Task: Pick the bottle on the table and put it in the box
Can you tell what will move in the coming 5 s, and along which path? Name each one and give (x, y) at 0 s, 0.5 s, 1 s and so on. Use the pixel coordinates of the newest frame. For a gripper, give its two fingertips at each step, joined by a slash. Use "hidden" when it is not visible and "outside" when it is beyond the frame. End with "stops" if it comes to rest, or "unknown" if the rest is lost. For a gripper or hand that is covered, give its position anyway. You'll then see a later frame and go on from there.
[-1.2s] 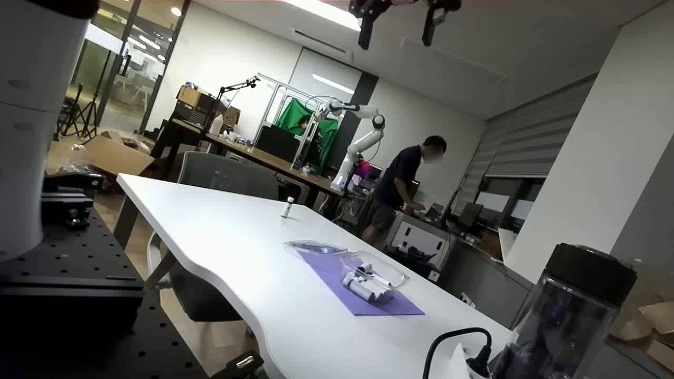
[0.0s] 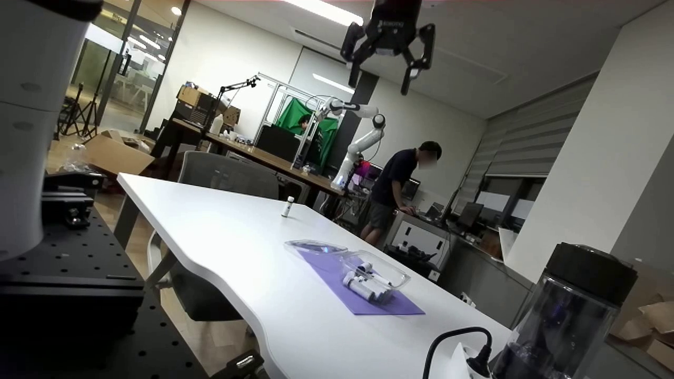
small white bottle: (288, 207) (288, 207) (288, 207) (288, 207) (288, 207) (288, 207) (288, 207) (289, 208) (291, 208) (318, 211) (362, 218)
gripper: (403, 95)/(355, 88) (363, 146)/(329, 136) (364, 149)/(331, 140) (364, 149)/(331, 141) (351, 169)/(323, 161) (319, 192)/(296, 183) (299, 207)/(278, 199) (295, 208)/(284, 205) (292, 211)/(286, 209) (315, 202)/(309, 200) (374, 207)/(367, 205)

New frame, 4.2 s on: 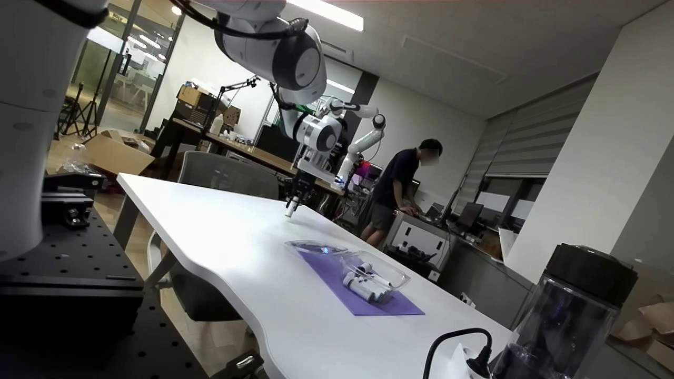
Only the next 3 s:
small white bottle: (292, 207) (336, 214) (379, 221) (392, 228) (384, 236) (375, 248) (369, 276)
gripper: (295, 210)/(288, 207) (337, 200)/(331, 198) (391, 219)/(384, 217) (399, 233)/(391, 229) (387, 235)/(380, 230) (379, 253)/(371, 247) (393, 260)/(372, 244)

